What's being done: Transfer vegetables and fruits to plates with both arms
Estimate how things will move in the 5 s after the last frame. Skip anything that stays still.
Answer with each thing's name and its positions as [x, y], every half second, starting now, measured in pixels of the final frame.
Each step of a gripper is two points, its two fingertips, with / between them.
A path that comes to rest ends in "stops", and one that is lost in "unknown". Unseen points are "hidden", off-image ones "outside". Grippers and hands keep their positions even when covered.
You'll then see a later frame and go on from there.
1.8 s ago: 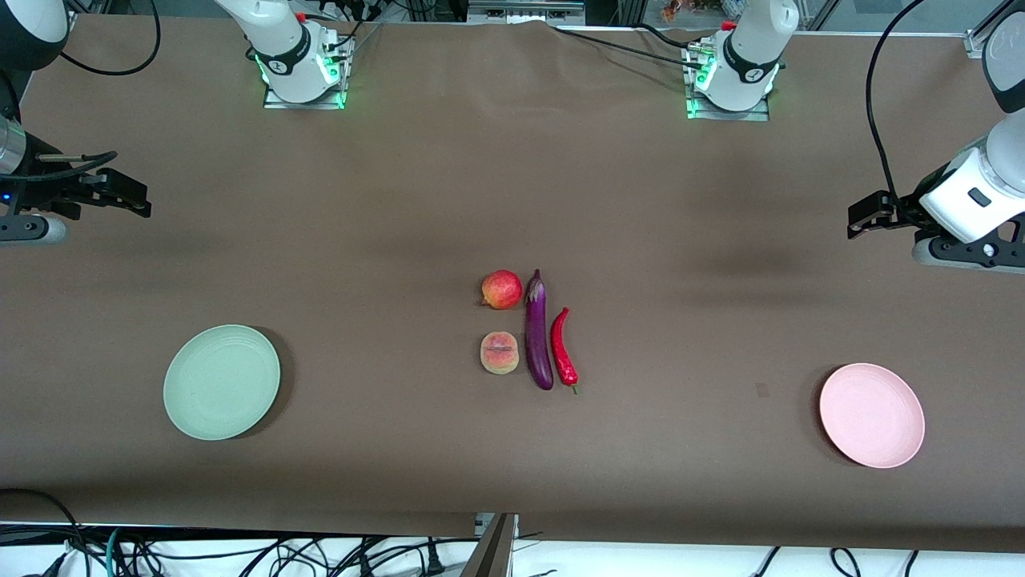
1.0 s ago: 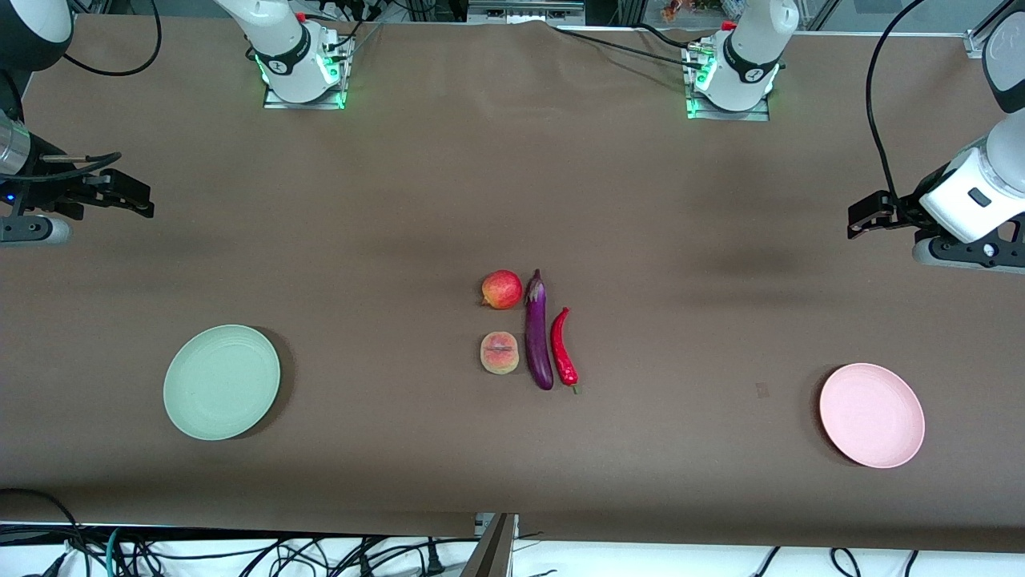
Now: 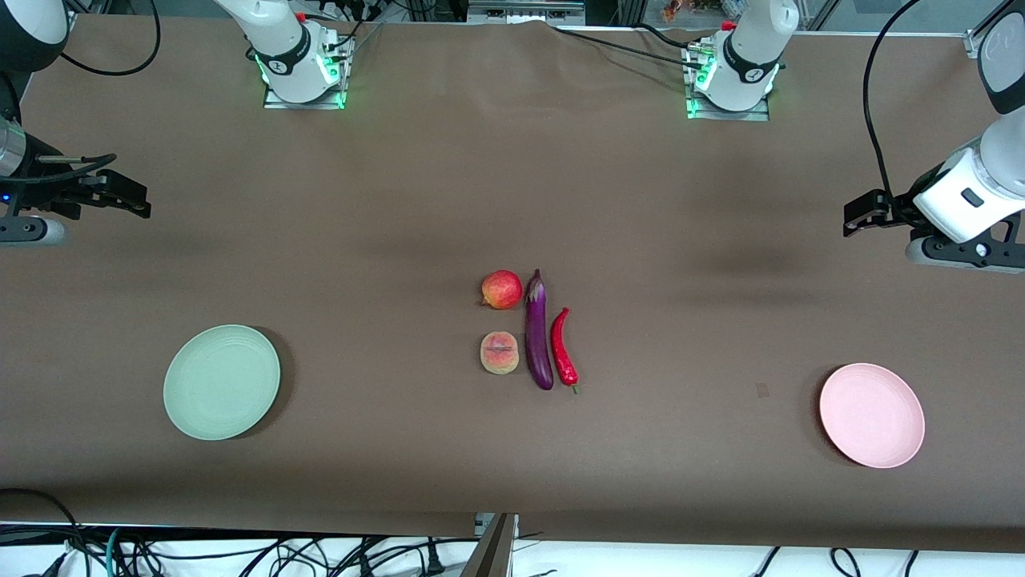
red chili pepper: [562, 348] [562, 348] [562, 348] [562, 348] [562, 348] [562, 348] [562, 348] [583, 356] [690, 356] [837, 370] [895, 393]
robot's left gripper: [847, 231]/[909, 237] [837, 246]/[897, 252] [764, 282]/[814, 291] [628, 316]/[675, 318] [575, 352]/[616, 348] [553, 353]/[588, 350] [551, 357]/[580, 355] [566, 367]/[577, 366] [662, 357]/[676, 356] [858, 378]/[872, 378] [881, 406]/[894, 405]
robot's right gripper: [81, 214]/[145, 213] [81, 214]/[145, 213] [80, 214]/[145, 213] [87, 220]/[150, 219] [107, 236]/[167, 234] [146, 255]/[199, 255] [236, 280]/[284, 286] [318, 294]/[364, 304] [391, 298]/[433, 313] [444, 298]/[483, 313] [471, 290]/[510, 304]

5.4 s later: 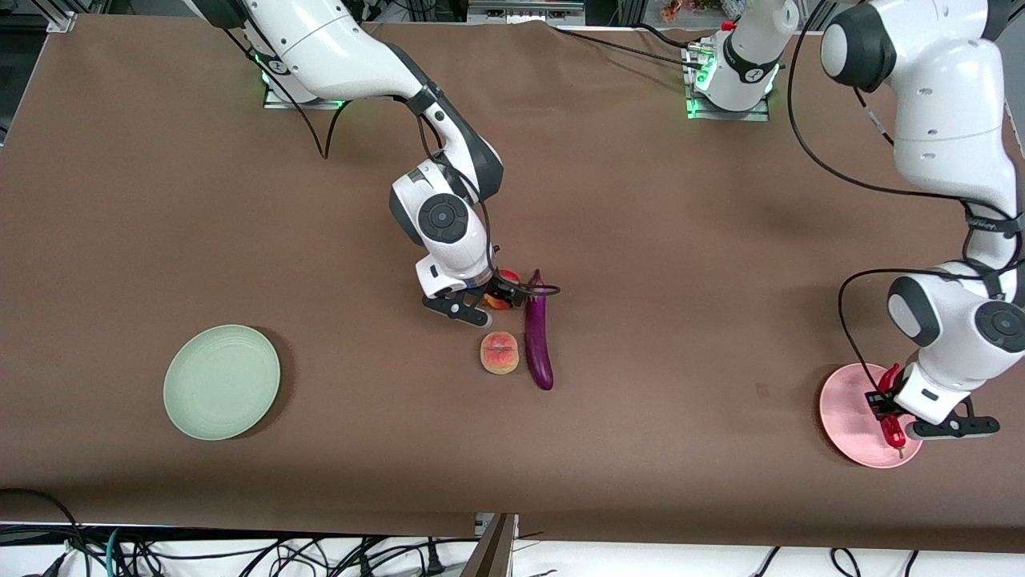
red pomegranate: [501, 288] [501, 291] [501, 292] [449, 305] [370, 327] [294, 350] [219, 372] stops
purple eggplant: [538, 332] [538, 332] [538, 332] [538, 332] [538, 332] [538, 332] [538, 332] [541, 333] [549, 336] [650, 372] [795, 400]
robot's left gripper: [877, 416]/[890, 415] [871, 423]/[898, 420] [875, 423]/[924, 420] [799, 388]/[847, 388] [678, 365]/[724, 365] [563, 350]/[607, 349] [532, 345]/[575, 345] [521, 326]/[557, 329] [535, 333]/[551, 334] [619, 369]/[636, 368] [782, 396]/[801, 397]
robot's right gripper: [471, 290]/[509, 303] [475, 287]/[514, 300] [481, 287]/[516, 298] [464, 302]/[500, 312] [310, 338]/[351, 337] [188, 354]/[228, 346] [194, 380]/[234, 372] [189, 387]/[234, 378] [239, 381]/[285, 373] [338, 359]/[384, 360] [430, 344]/[474, 346]

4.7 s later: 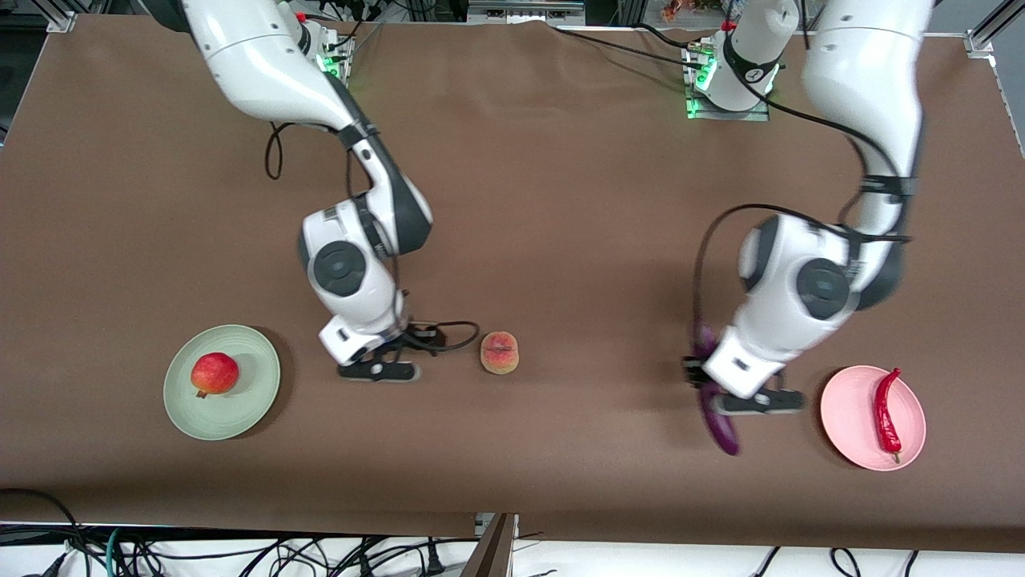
red pomegranate: [215, 373] [215, 373] [215, 373] [215, 373] [215, 373] hidden hidden hidden [189, 377] stops
peach: [500, 353] [500, 353] [500, 353] [500, 353] [450, 359] [340, 370] [236, 380] [243, 373] [243, 356] [247, 365] [249, 370]
purple eggplant: [711, 391] [850, 406] [865, 409] stops
robot's left gripper: [693, 382]/[711, 382] [841, 399]/[861, 401] [868, 402]/[887, 405] [852, 405]/[890, 412] [856, 406]/[910, 415] [844, 361]/[901, 369] [803, 278]/[864, 285] [842, 244]/[903, 244] [833, 209]/[896, 210] [835, 213]/[898, 213] [846, 214]/[908, 213]
robot's right gripper: [386, 351]/[431, 352] [457, 338]/[500, 340] [474, 346]/[517, 347] [478, 354]/[519, 354] [469, 362]/[504, 362] [345, 376]/[383, 373] [216, 384]/[254, 378] [222, 378]/[260, 371] [196, 379]/[246, 371] [142, 329]/[200, 321] [91, 254]/[154, 246]

